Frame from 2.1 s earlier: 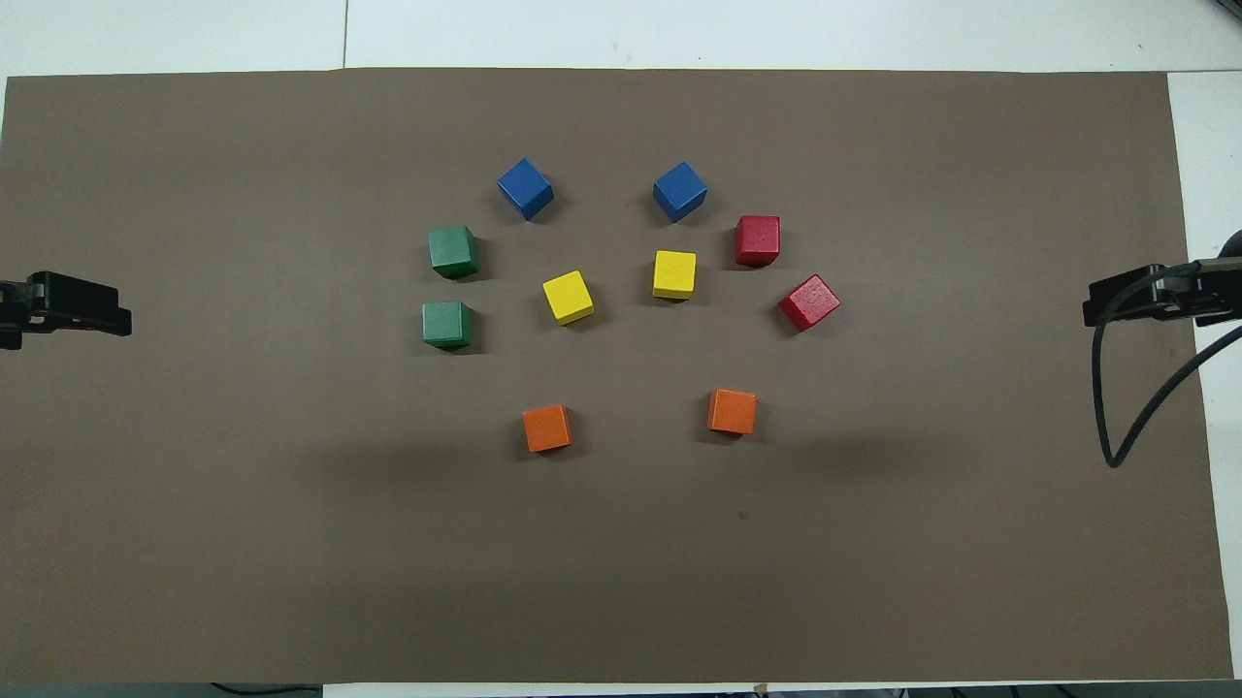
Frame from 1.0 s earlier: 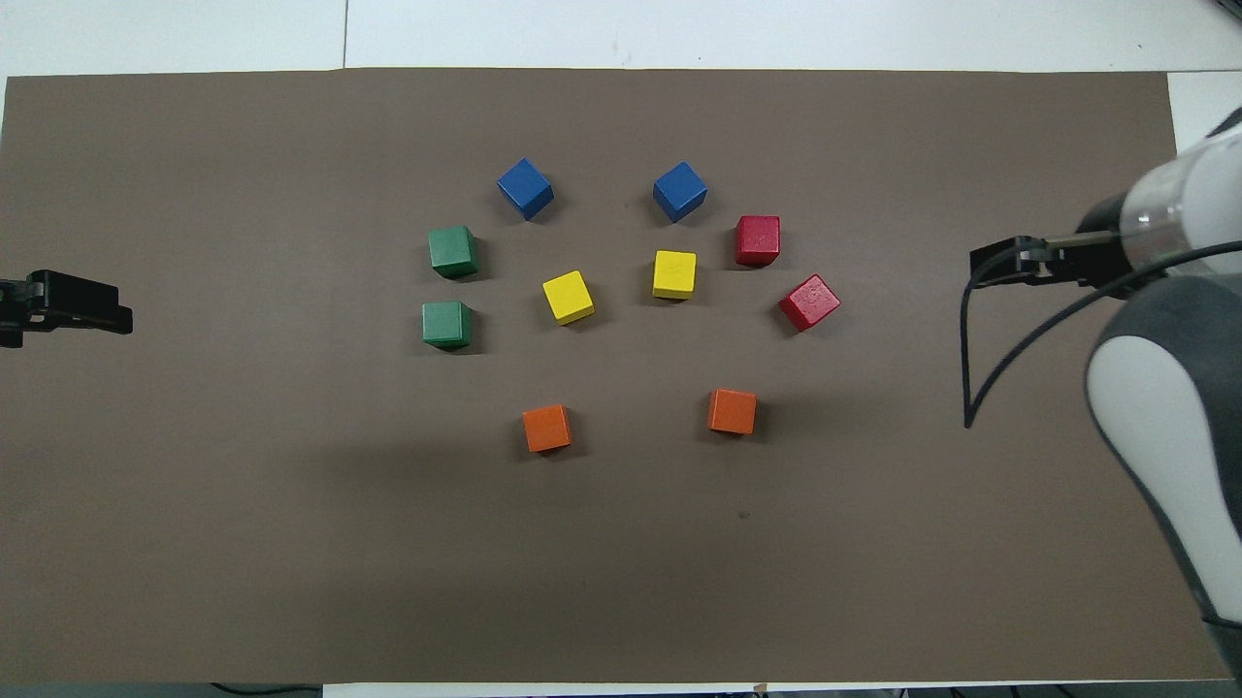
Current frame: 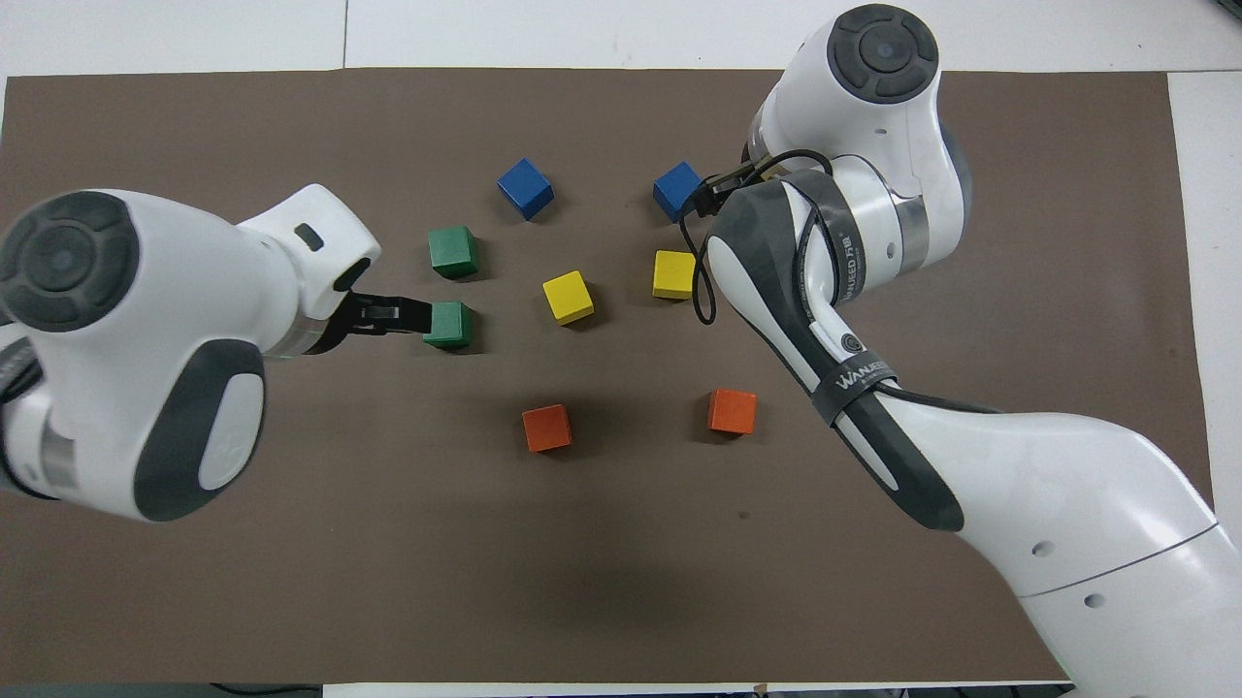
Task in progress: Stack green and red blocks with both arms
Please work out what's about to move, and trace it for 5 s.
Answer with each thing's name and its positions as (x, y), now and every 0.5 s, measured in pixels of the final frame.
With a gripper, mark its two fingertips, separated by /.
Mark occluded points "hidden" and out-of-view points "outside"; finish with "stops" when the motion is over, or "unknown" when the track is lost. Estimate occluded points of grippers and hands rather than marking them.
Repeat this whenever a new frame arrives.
green block: (446, 324) (446, 324) (446, 324) (446, 324) (446, 324) (380, 312) (254, 312) (159, 341) (171, 352) stops
robot's left gripper: (412, 318)/(326, 316) (466, 323)/(394, 316) (477, 326)/(409, 320) (474, 325)/(408, 322) (467, 329)/(429, 328) (444, 316)/(405, 315) (268, 312)/(227, 312) (169, 350)/(129, 350) (190, 357)/(151, 358) stops
robot's right gripper: (786, 177)/(717, 204) (771, 153)/(726, 213) (767, 170)/(734, 233) (772, 190)/(747, 256) (783, 200)/(765, 260) (786, 201)/(769, 263) (774, 207)/(758, 270) (768, 211)/(754, 278) (765, 213)/(752, 279) (762, 217)/(750, 282) (760, 223)/(749, 281)

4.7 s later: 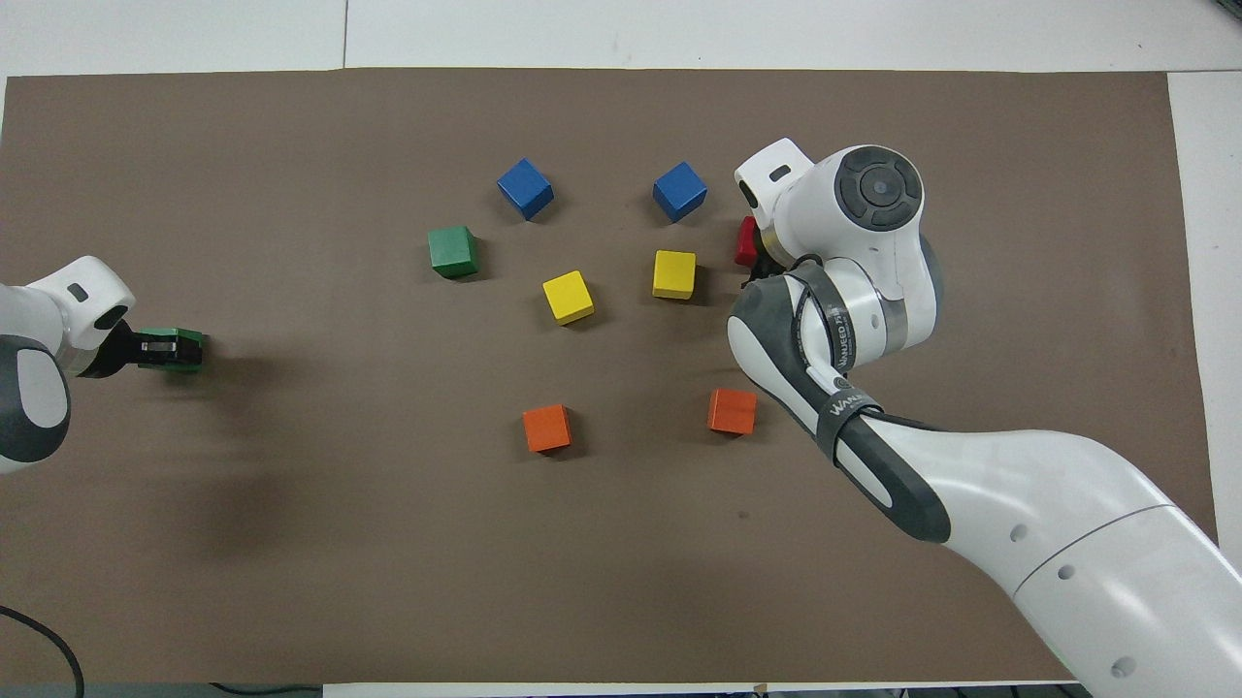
green block: (452, 250) (452, 250) (452, 250) (452, 250) (452, 250) (452, 250) (452, 250) (456, 252) (393, 235) (178, 270) (119, 312)
red block: (759, 242) (773, 236) (880, 208) (1060, 209) (1054, 271) (1033, 287) (1015, 303) stops
robot's left gripper: (193, 353)/(153, 354) (199, 351)/(138, 352) (185, 301)/(112, 299) (356, 236)/(280, 247) (458, 231)/(389, 247) (470, 229)/(404, 247) (478, 233)/(416, 253) (472, 240)/(435, 250) (413, 220)/(374, 232) (198, 260)/(152, 257) (134, 312)/(93, 300)
robot's right gripper: (762, 217)/(750, 282) (758, 228)/(749, 277) (852, 172)/(839, 213) (1156, 205)/(1109, 214) (1073, 273)/(1029, 270) (1038, 296)/(996, 295) (1031, 303)/(990, 302) (1022, 303)/(982, 303) (1018, 307)/(978, 306) (1050, 303)/(988, 306) (1087, 273)/(1010, 276)

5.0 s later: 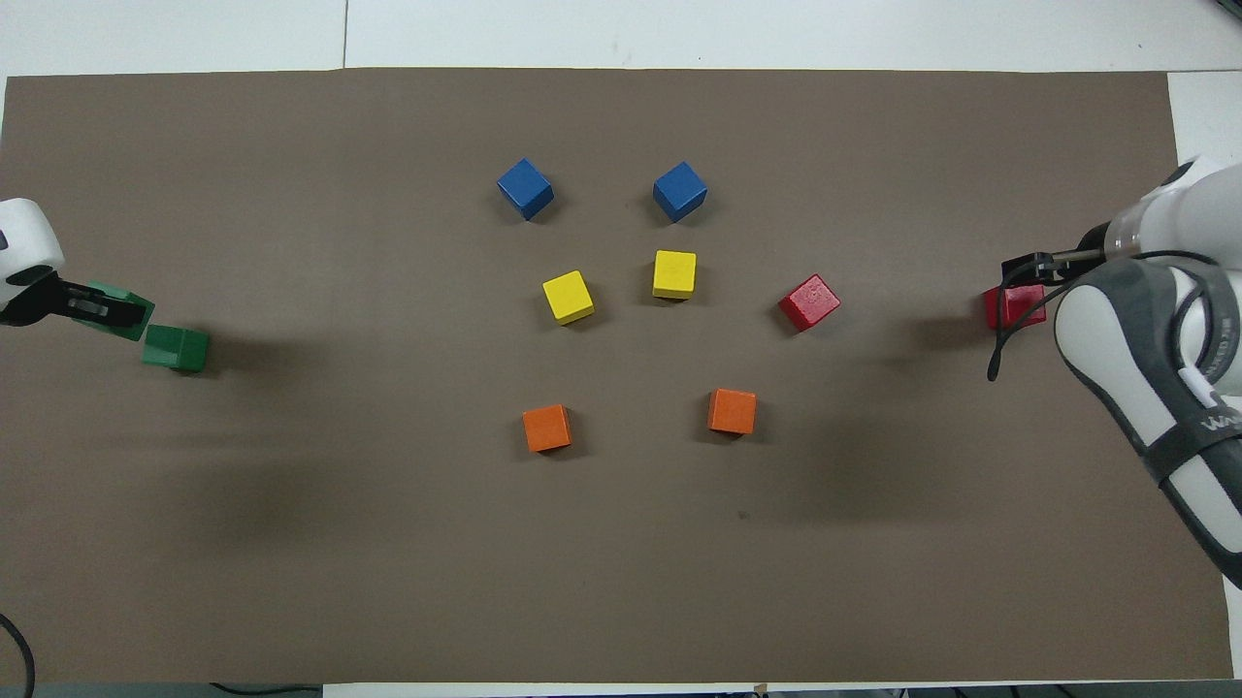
green block: (118, 312) (133, 321) (137, 330) (140, 338) stops
red block: (809, 301) (809, 301) (809, 301) (809, 301) (809, 301) (809, 301) (846, 277) (1002, 265) (1049, 278) (1044, 284) (1042, 288)
robot's left gripper: (133, 312)/(92, 300) (152, 324)/(113, 309) (162, 338)/(124, 325) (160, 341)/(121, 327) (164, 345)/(115, 328) (160, 342)/(92, 317) (77, 296)/outside (59, 286)/outside (52, 305)/outside (60, 337)/outside (74, 339)/outside
robot's right gripper: (1086, 275)/(1010, 278) (919, 238)/(838, 247) (850, 236)/(793, 285) (843, 249)/(790, 299) (838, 265)/(786, 310) (831, 272)/(780, 317) (826, 277)/(796, 302) (1022, 241)/(978, 251) (1071, 273)/(1028, 274) (1055, 281)/(1012, 279) (1054, 289)/(1012, 286)

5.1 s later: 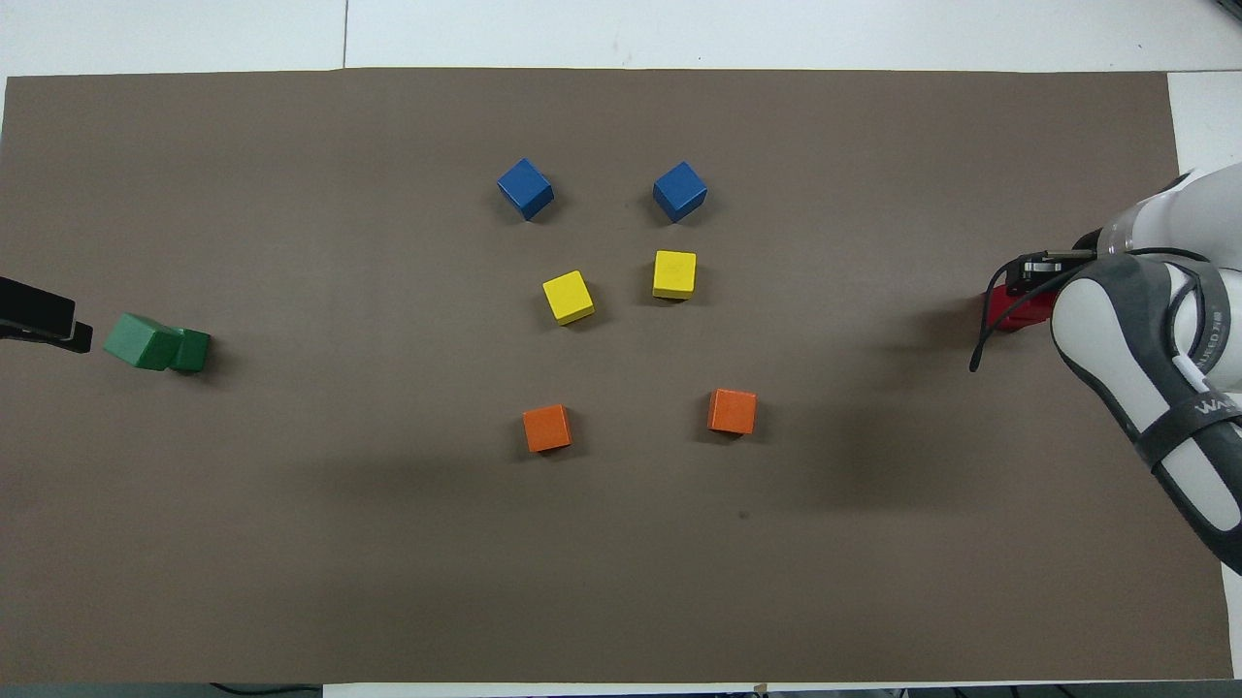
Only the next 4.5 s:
robot's left gripper: (77, 339)/outside (78, 337)/outside (85, 331)/outside (76, 299)/outside stops
robot's right gripper: (1054, 290)/(1012, 287) (1055, 296)/(1013, 293) (1058, 296)/(1017, 292) (1059, 296)/(1018, 294) (1057, 292)/(1016, 290) (1055, 292)/(1013, 290) (1071, 295)/(1001, 293) (1094, 279)/(1016, 277) (1162, 329)/(1057, 330) (1172, 317)/(1065, 319)

